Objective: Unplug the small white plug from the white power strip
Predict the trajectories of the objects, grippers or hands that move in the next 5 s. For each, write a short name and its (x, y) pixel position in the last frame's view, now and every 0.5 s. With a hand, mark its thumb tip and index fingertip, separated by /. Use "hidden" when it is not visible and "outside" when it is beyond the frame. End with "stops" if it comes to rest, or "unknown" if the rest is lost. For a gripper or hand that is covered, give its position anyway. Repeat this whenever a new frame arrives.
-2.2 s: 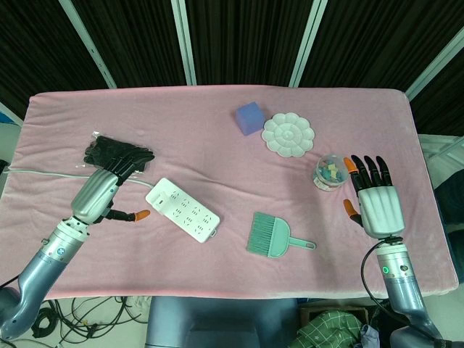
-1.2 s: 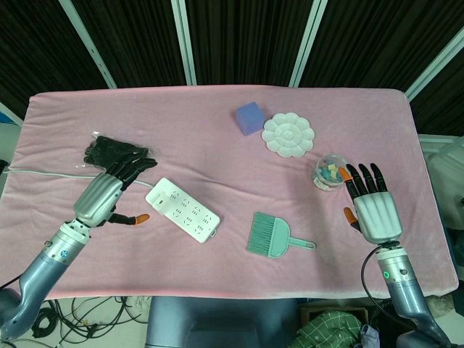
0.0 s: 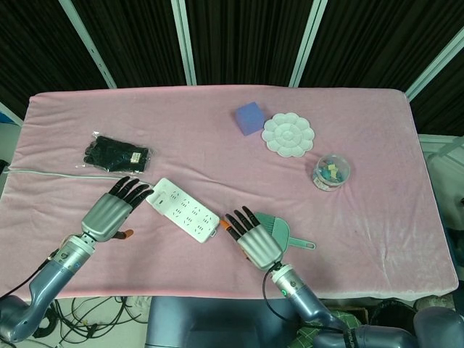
left robot hand: (133, 231)/(154, 191) (132, 227)/(152, 188) (138, 225)/(160, 189) (144, 226)/(168, 191) (150, 222)/(173, 191) (154, 219)/(177, 192) (158, 217)/(177, 195) (160, 215)/(176, 196) stops
right robot hand: (242, 248)/(220, 220) (220, 246)/(195, 222) (217, 245)/(192, 223) (215, 242)/(191, 220) (215, 243)/(191, 222) (215, 244)/(191, 223) (216, 244)/(192, 223) stops

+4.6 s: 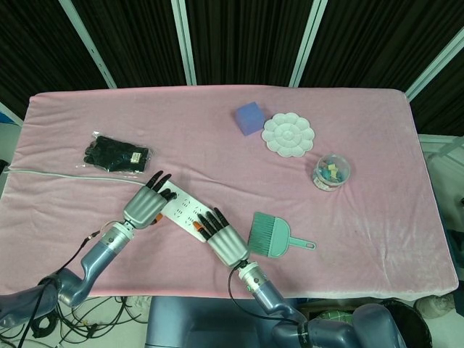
small white plug: hidden hidden hidden (164, 202) (164, 202) (165, 202) (166, 201) (167, 200) (171, 202) (170, 200) (145, 207)
left robot hand: (161, 215)/(175, 196) (163, 214)/(175, 198) (164, 214)/(176, 198) (164, 214)/(176, 199) (164, 213)/(176, 199) (165, 213)/(177, 198) (166, 212)/(178, 197) (168, 212)/(180, 197) (172, 213)/(184, 197) (171, 211)/(182, 194) (146, 219)/(156, 202)
right robot hand: (218, 244)/(194, 222) (219, 243)/(195, 221) (219, 243)/(195, 221) (220, 243)/(196, 221) (220, 243)/(196, 221) (220, 243)/(196, 222) (220, 243)/(196, 222) (220, 244)/(197, 223) (220, 244)/(196, 223) (220, 244)/(196, 223) (223, 230)/(204, 202)

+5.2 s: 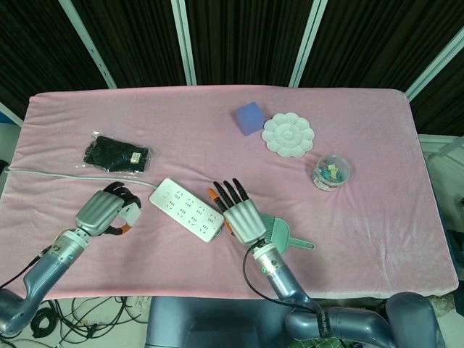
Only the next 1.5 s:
small white plug: (130, 213) (114, 225) (116, 221) (111, 216)
left robot hand: (130, 225)/(140, 207) (115, 238)/(124, 220) (116, 244)/(129, 207) (112, 236)/(121, 192)
right robot hand: (225, 220)/(209, 189) (302, 184)/(291, 149) (356, 194)/(355, 155) (402, 210)/(412, 170)

